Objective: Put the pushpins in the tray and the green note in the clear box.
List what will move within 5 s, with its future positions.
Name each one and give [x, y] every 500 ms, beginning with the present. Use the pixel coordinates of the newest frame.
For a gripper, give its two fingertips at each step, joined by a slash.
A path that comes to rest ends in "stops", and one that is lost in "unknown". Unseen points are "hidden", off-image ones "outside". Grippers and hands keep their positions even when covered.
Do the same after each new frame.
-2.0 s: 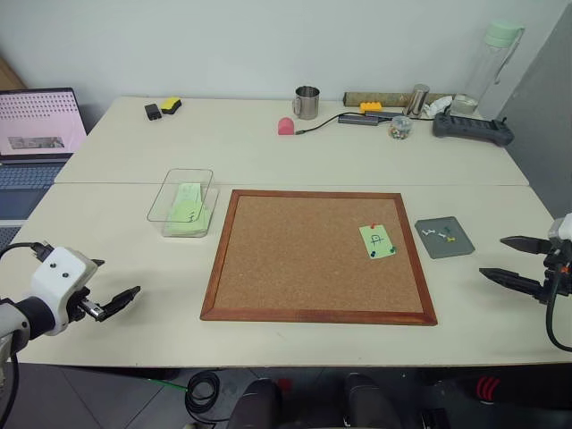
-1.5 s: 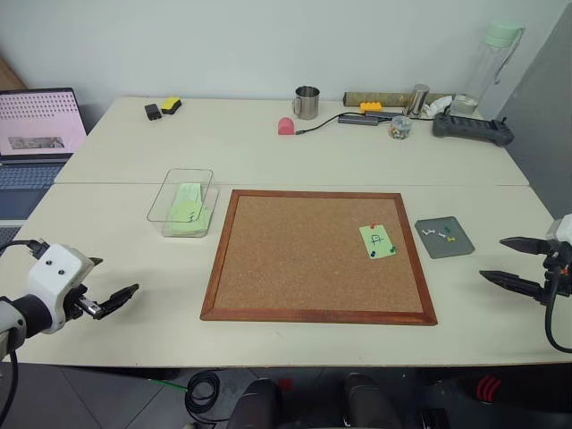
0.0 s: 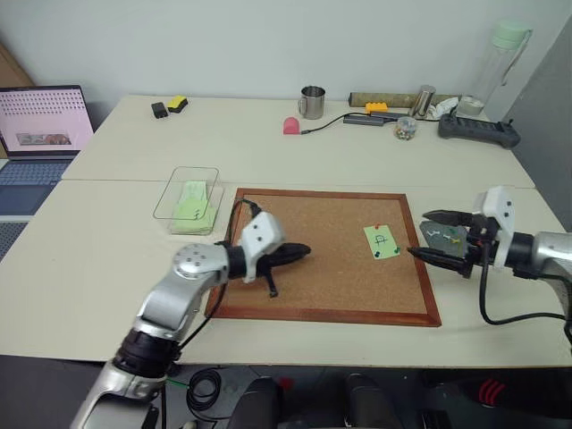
red pushpin: [377, 227] [377, 227] [377, 227] [377, 227] [377, 226] [378, 219] [402, 218] [431, 217] [450, 235] [444, 245] [444, 245]
left gripper: [311, 250]/[308, 247] [317, 255]/[315, 252] [320, 258]/[318, 256] stops
right gripper: [407, 249]/[422, 214] [382, 240]/[398, 212] [369, 232]/[380, 215] [372, 229]/[378, 220] [374, 225]/[376, 223] [375, 219]/[377, 216] [399, 217]/[401, 215] [429, 216]/[431, 214] [447, 233]/[451, 229] [432, 246]/[443, 232] [405, 257]/[415, 237]

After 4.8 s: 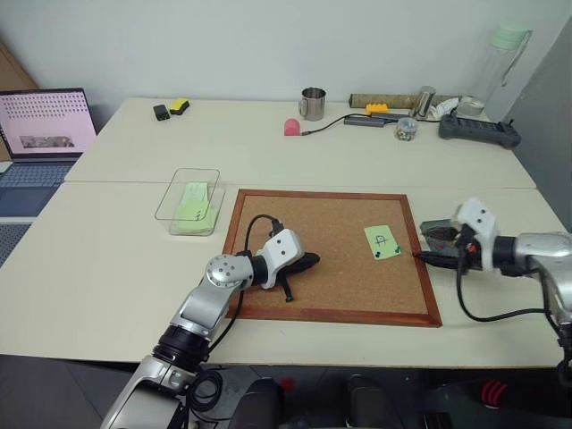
green pushpin: [397, 249] [397, 249] [398, 249] [399, 248] [408, 245] [429, 241] [444, 239] hidden hidden hidden hidden
right gripper: [414, 256]/[423, 233] [392, 260]/[402, 242] [394, 255]/[401, 243] [396, 250]/[399, 244] [405, 245]/[407, 242] [427, 240]/[429, 238] [442, 236]/[454, 230] [393, 254]/[404, 238] [374, 260]/[381, 244] [374, 257]/[378, 250] [374, 249]/[376, 247]

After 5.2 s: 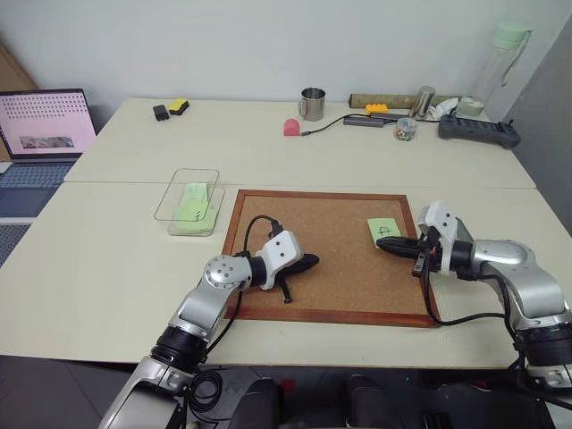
green note: [385, 233] [376, 211] [361, 204] [348, 203] [344, 205] [340, 206] [334, 206] [327, 206] [308, 192] [223, 168] [183, 181]
blue pushpin: [378, 243] [370, 225] [357, 224] [345, 228] [341, 230] [366, 232] [409, 238] [451, 243] stops
left gripper: [320, 260]/[318, 256] [314, 250]/[307, 241] [335, 227]/[319, 219] [344, 212]/[327, 212] [342, 208]/[336, 206] [337, 207]/[335, 205] [331, 207]/[329, 205] [326, 206]/[324, 205] [307, 192]/[304, 190] [224, 169]/[221, 167] [179, 170]/[176, 168]
right gripper: [375, 243]/[377, 241] [367, 226]/[368, 223] [354, 226]/[355, 223] [342, 229]/[343, 226] [338, 230]/[339, 228] [364, 234]/[364, 230] [407, 239]/[408, 236] [450, 244]/[452, 241] [437, 235]/[450, 218] [382, 209]/[393, 179] [354, 207]/[361, 176]

